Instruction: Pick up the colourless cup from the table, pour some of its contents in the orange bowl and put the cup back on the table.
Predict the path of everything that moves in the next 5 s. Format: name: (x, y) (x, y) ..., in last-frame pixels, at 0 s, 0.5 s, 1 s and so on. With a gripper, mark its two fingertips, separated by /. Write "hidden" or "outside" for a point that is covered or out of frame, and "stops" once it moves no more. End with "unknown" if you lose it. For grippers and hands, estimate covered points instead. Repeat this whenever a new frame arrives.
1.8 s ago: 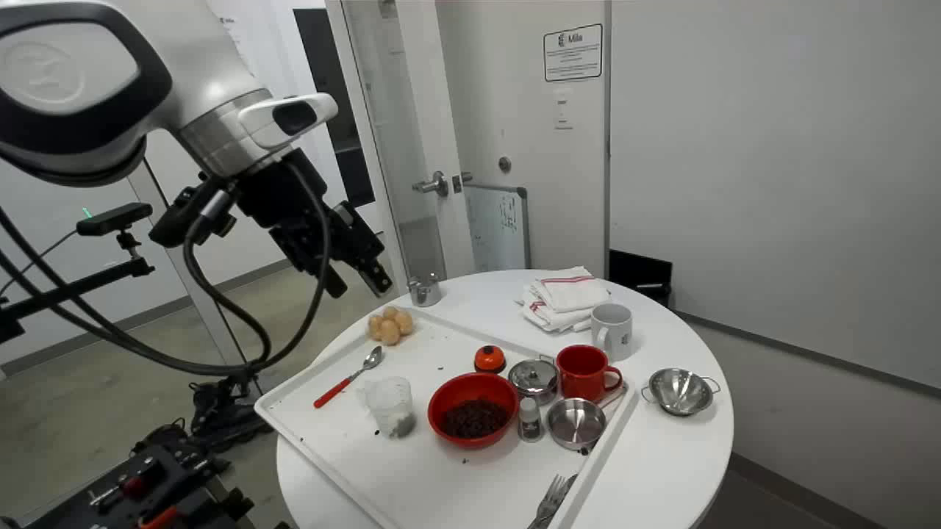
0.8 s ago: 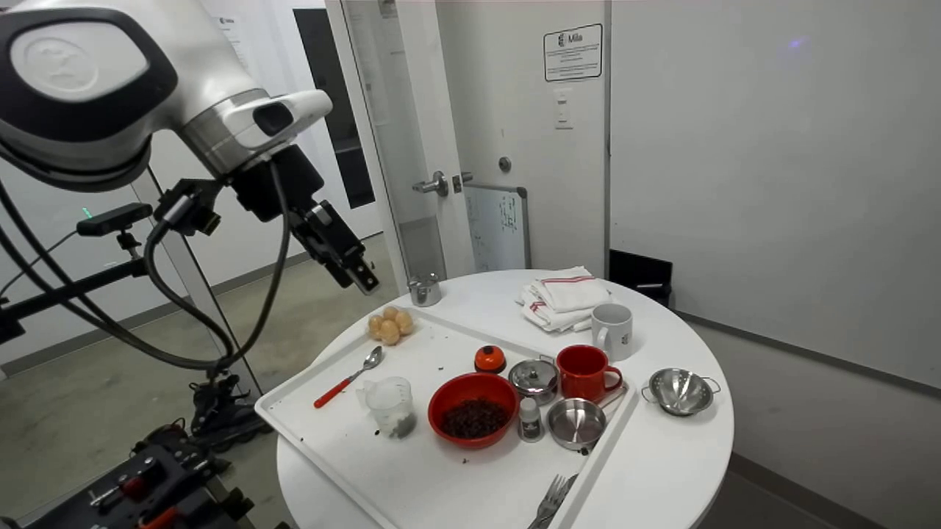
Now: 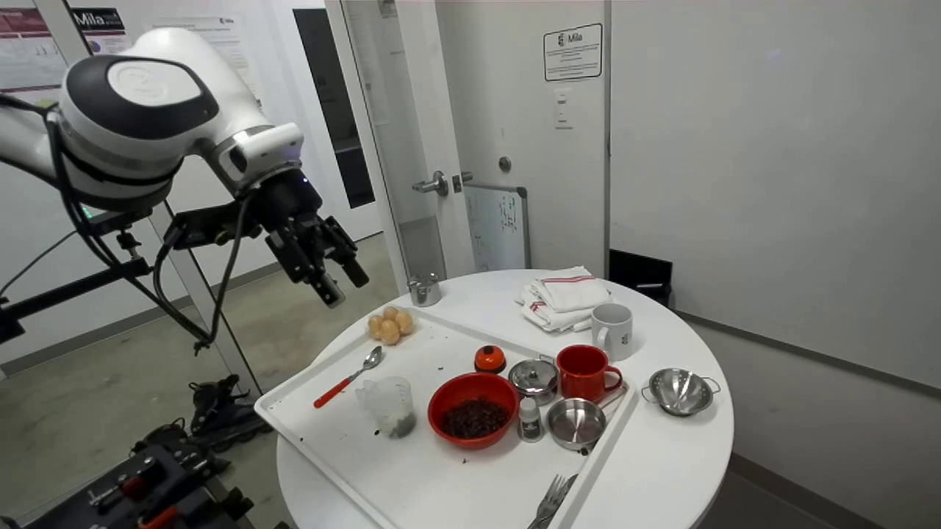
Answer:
gripper: (342, 304)/(365, 285) (327, 309)/(362, 290) (282, 332)/(339, 313) (282, 342)/(336, 320) (310, 345)/(346, 320) (323, 354)/(354, 330) (324, 362)/(357, 343) (337, 372)/(367, 354) (330, 376)/(365, 358) (344, 384)/(380, 364) (352, 395)/(385, 375)

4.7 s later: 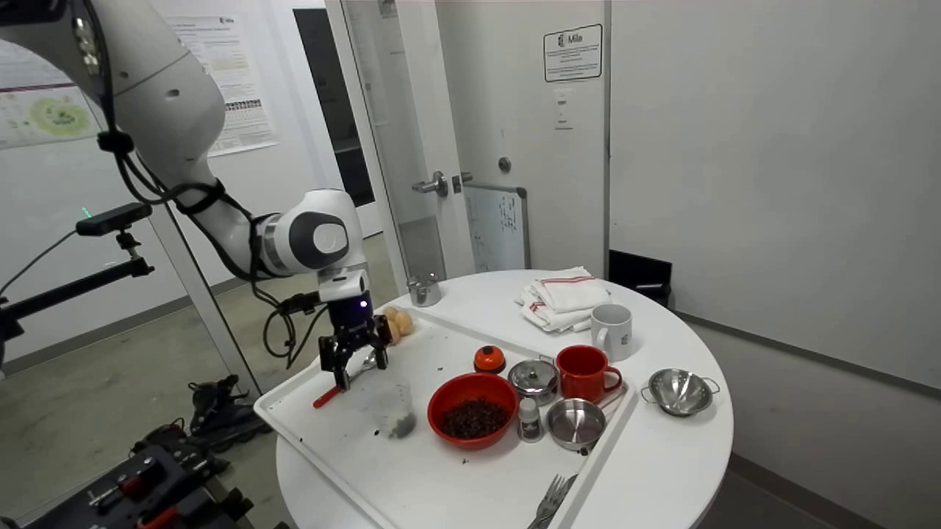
clear plastic measuring cup: (390, 407) (397, 403) (404, 398) (409, 382) (413, 366) (407, 355) (389, 359) (399, 359) (409, 361) (389, 358) (385, 353)
gripper: (348, 391)/(383, 371) (359, 397)/(386, 381) (374, 396)/(383, 391) (376, 393)/(383, 388) (379, 360)/(386, 354) (373, 352)/(380, 347) (349, 349)/(354, 343) (369, 342)/(377, 335) (383, 339)/(392, 330) (360, 342)/(369, 334) (358, 329)/(366, 321)

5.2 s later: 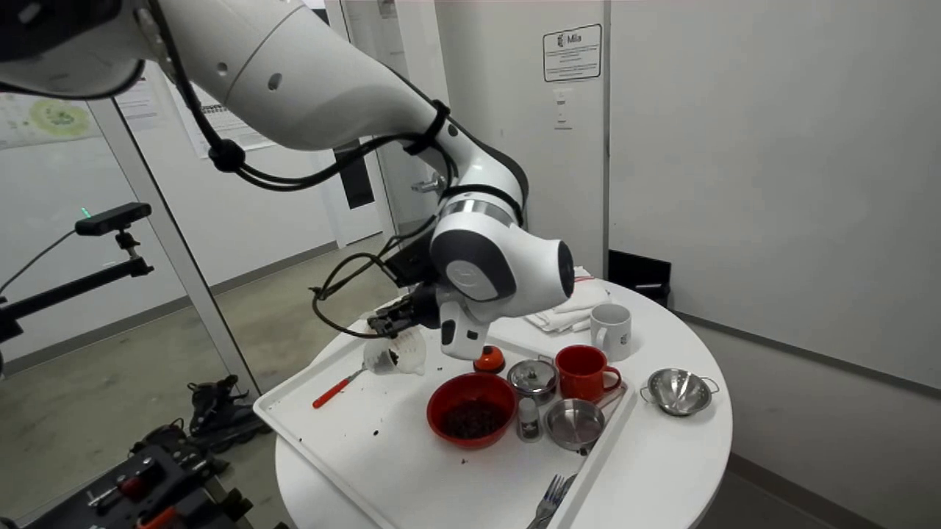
clear plastic measuring cup: (394, 353) (396, 347) (398, 341) (403, 338) (421, 329) (423, 320) (425, 311) (422, 304) stops
gripper: (370, 325)/(378, 318) (382, 309)/(392, 300) (378, 309)/(388, 301) (387, 306)/(397, 300) (409, 294)/(419, 288) (425, 280)/(435, 276) (429, 273)/(439, 269) (432, 267)/(442, 263) (435, 264)/(446, 260) (438, 261)/(448, 258) (428, 254)/(438, 250)

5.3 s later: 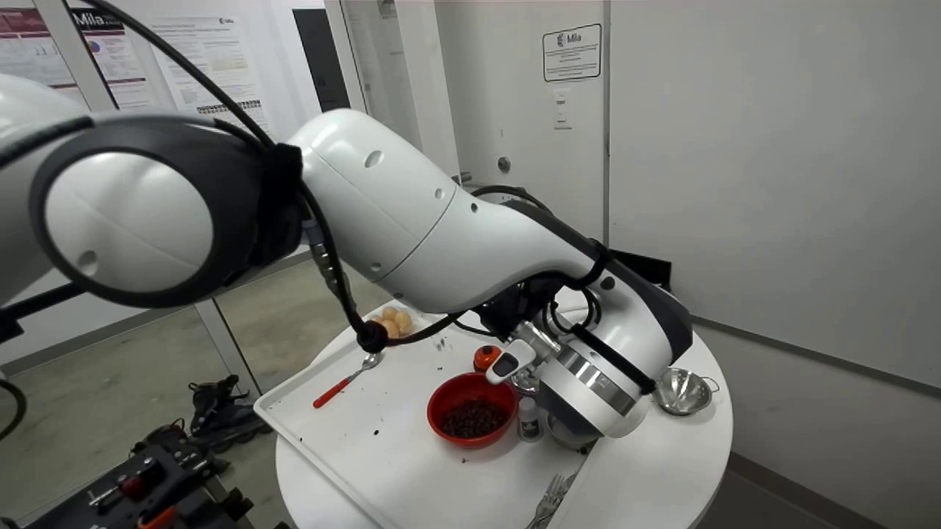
clear plastic measuring cup: (428, 304) (424, 304) (403, 295) (378, 306) (368, 335) (381, 371) (401, 374) (422, 372) (426, 379) (396, 382) (376, 388)
gripper: (424, 251)/(434, 246) (426, 253)/(436, 249) (406, 265)/(414, 261) (360, 268)/(369, 264) (339, 312)/(347, 307) (350, 362)/(357, 355) (361, 382)/(366, 373) (396, 377)/(400, 367) (398, 392)/(403, 382) (363, 388)/(369, 379) (339, 392)/(346, 384)

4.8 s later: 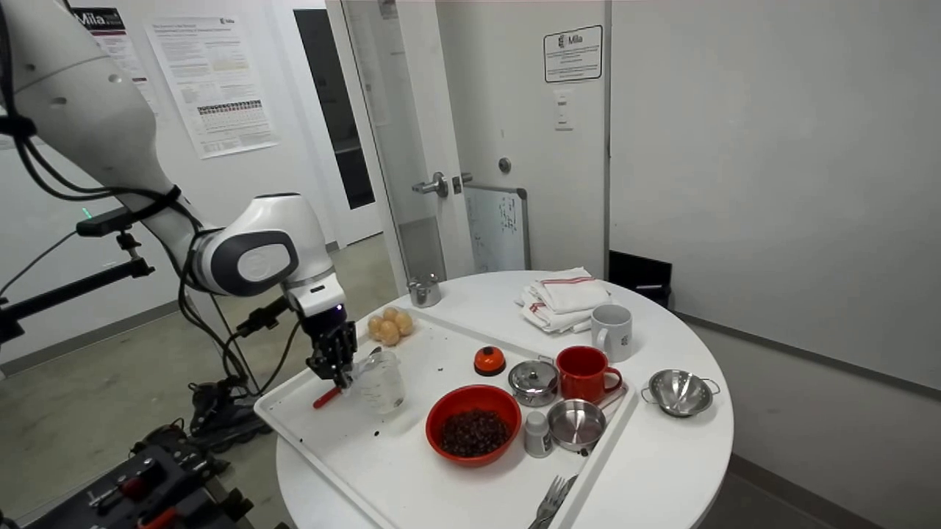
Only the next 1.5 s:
clear plastic measuring cup: (378, 384) (374, 395) (382, 400) (391, 398)
gripper: (346, 388)/(352, 380) (340, 395)/(346, 387) (352, 400)/(359, 391) (350, 409)/(369, 386)

